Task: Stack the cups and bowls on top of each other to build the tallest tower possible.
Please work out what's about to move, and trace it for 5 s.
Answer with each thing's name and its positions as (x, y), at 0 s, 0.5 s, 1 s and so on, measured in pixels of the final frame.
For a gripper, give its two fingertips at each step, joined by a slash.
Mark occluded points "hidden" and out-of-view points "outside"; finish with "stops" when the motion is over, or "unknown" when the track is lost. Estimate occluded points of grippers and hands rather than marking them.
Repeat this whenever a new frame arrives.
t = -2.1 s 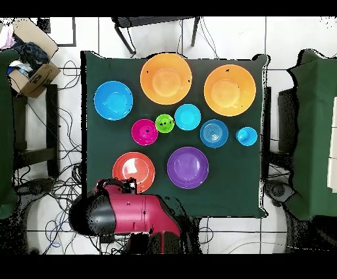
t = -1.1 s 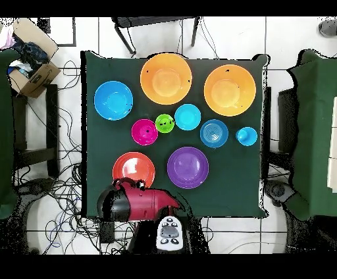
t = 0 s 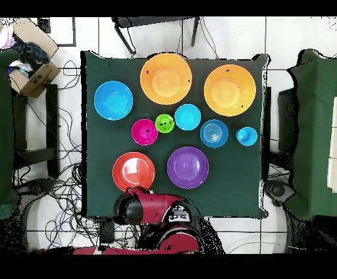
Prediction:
gripper: (139, 189)/(148, 189) (141, 191)/(150, 192) (142, 192)/(152, 192) (143, 189)/(152, 189) (143, 179)/(153, 181) (144, 179)/(153, 182) (143, 181)/(152, 184) (143, 181)/(152, 185) (143, 185)/(152, 188) stops

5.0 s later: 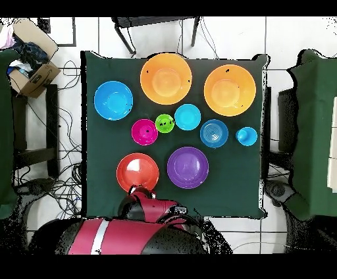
red bowl: (137, 174) (133, 173) (133, 173) (131, 172) (129, 172) (128, 173) (125, 172) (122, 167) (122, 154) (124, 130) (128, 104)
gripper: (141, 186)/(150, 189) (144, 184)/(148, 185) (144, 184)/(148, 185) (144, 182)/(146, 183) (144, 181)/(144, 181) (143, 181)/(143, 181) (140, 180)/(140, 180) (138, 175)/(138, 175) (139, 162)/(139, 162) (142, 138)/(142, 138) (146, 112)/(146, 112)

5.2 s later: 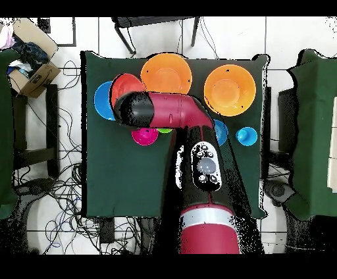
red bowl: (130, 96) (140, 83) (160, 76) (166, 79) (164, 79) (160, 79) (159, 78) (156, 78) stops
large orange bowl: (166, 78) (166, 78) (166, 78) (166, 78) (163, 79) (158, 78) (156, 78) stops
gripper: (147, 105)/(147, 105) (158, 92)/(158, 92) (177, 84)/(177, 84) (183, 87)/(183, 87) (178, 90)/(178, 90) (173, 90)/(173, 90) (171, 90)/(171, 90) (168, 90)/(168, 90) (167, 88)/(167, 88) (169, 88)/(169, 88) (171, 87)/(171, 87)

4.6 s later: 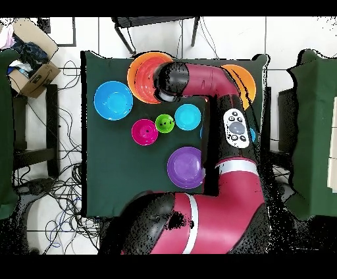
red bowl: (154, 78) (156, 79) (155, 78) (155, 78) (155, 78) (155, 78) (155, 79) (156, 81) (158, 84) (159, 86) (160, 87)
large orange bowl: (153, 78) (154, 78) (154, 78) (154, 78) (154, 78) (154, 78) (155, 79) (156, 81) (158, 83) (159, 86) (160, 87)
gripper: (170, 87)/(170, 87) (168, 84)/(178, 88) (171, 82)/(181, 86) (170, 82)/(179, 86) (161, 85)/(171, 88) (156, 89)/(166, 93) (157, 92)/(166, 96) (155, 93)/(165, 96) (152, 95)/(161, 98) (153, 95)/(162, 98) (152, 101)/(161, 104)

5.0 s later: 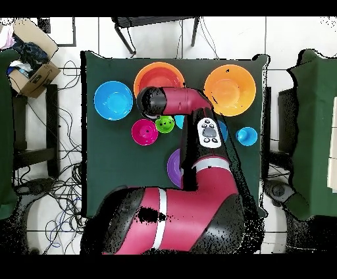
gripper: (152, 100)/(162, 103) (151, 100)/(161, 103) (153, 95)/(162, 99) (156, 98)/(165, 102) (157, 102)/(167, 105) (163, 101)/(172, 105) (175, 104)/(185, 109) (180, 110)/(189, 115) (179, 114)/(188, 119) (184, 121)/(193, 126) (190, 122)/(198, 127)

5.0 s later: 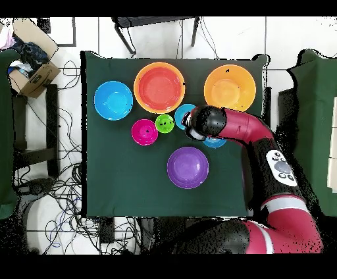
gripper: (189, 122)/(198, 127) (185, 122)/(194, 126) (179, 120)/(188, 123) (175, 116)/(184, 119) (175, 116)/(185, 119) (175, 117)/(185, 120) (173, 120)/(183, 123) (173, 122)/(182, 124) (180, 120)/(190, 123) (193, 125)/(203, 128) (193, 135)/(202, 137)

